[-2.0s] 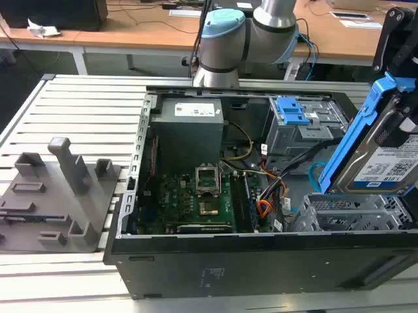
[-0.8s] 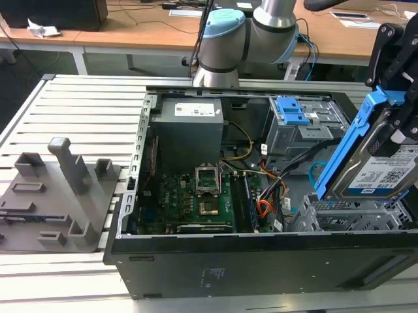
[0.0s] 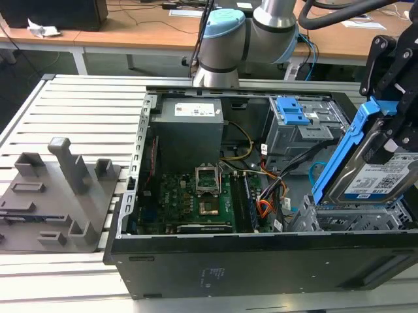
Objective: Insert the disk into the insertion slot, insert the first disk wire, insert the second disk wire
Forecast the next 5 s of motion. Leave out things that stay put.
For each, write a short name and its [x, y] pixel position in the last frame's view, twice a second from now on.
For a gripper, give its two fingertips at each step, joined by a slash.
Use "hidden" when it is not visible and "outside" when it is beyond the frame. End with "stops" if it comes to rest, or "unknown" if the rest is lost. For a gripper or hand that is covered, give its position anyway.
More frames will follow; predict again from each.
hard disk in blue caddy: [377, 156] [376, 154] [375, 152] [373, 155] [371, 158] [369, 162] [366, 167] [364, 172] [360, 178] [358, 182] [355, 187]
gripper: [362, 141]/[374, 159] [357, 139]/[368, 156] [360, 137]/[371, 153] [357, 141]/[368, 157] [356, 143]/[366, 160] [356, 147]/[366, 163] [352, 154]/[362, 170] [348, 160]/[357, 176] [344, 166]/[352, 182] stops

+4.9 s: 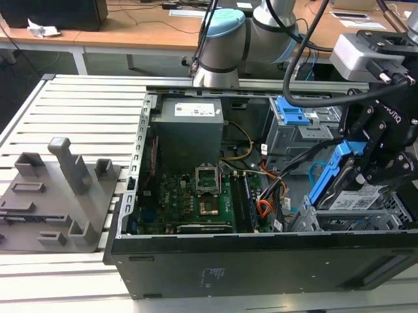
hard disk in blue caddy: [357, 182] [344, 206] [336, 220] stops
gripper: [342, 168]/[351, 185] [341, 166]/[352, 186] [345, 174]/[348, 180] [346, 176]/[346, 177] [348, 176]/[348, 177] [349, 180]/[350, 180] [348, 186]/[348, 186] [349, 186]/[349, 186] [349, 186]/[349, 186] [349, 186]/[349, 186] [346, 181]/[352, 192]

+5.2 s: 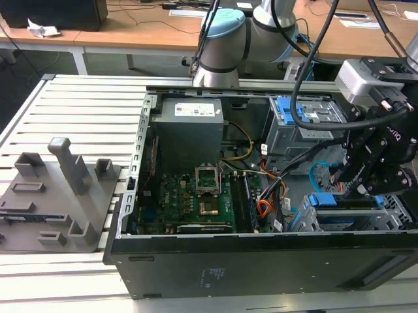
gripper: [346, 179]/[354, 194] [364, 178]/[373, 193] [370, 176]/[380, 191] [375, 170]/[385, 185] [375, 169]/[385, 184] [369, 160]/[378, 174] [357, 154]/[365, 168] [346, 155]/[354, 168] [344, 159]/[352, 171] [346, 163]/[349, 168] [346, 164]/[348, 168]

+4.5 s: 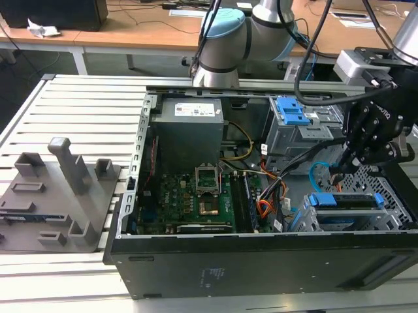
multicoloured power cable with black connector: [340, 176] [339, 176] [341, 179] [346, 184] [348, 187] stops
gripper: [346, 163]/[349, 168] [346, 164]/[348, 168] [351, 173]/[353, 177] [359, 182]/[361, 186] [360, 186]/[362, 190] [359, 186]/[362, 191] [360, 188]/[362, 192] [360, 189]/[363, 194] stops

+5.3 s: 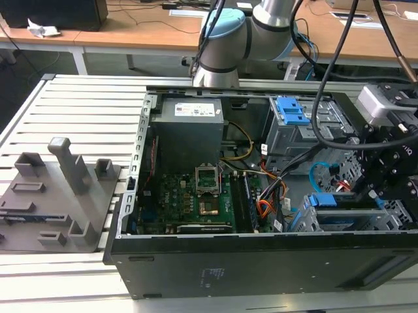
gripper: [362, 185]/[367, 194] [372, 172]/[378, 181] [378, 165]/[383, 174] [384, 164]/[384, 165] [382, 164]/[382, 165] [372, 165]/[372, 165] [361, 165]/[361, 166] [357, 165]/[357, 166] [356, 165]/[357, 166] [356, 165]/[357, 166] [353, 160]/[360, 171]

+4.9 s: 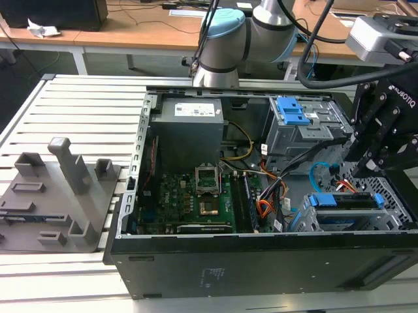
gripper: [353, 161]/[359, 171] [347, 151]/[356, 165] [343, 144]/[351, 157] [342, 145]/[353, 158] [342, 145]/[353, 158] [335, 151]/[347, 164] [331, 157]/[340, 170] [330, 161]/[339, 173] [331, 164]/[336, 171] [333, 166]/[335, 169] [335, 169]/[337, 172]

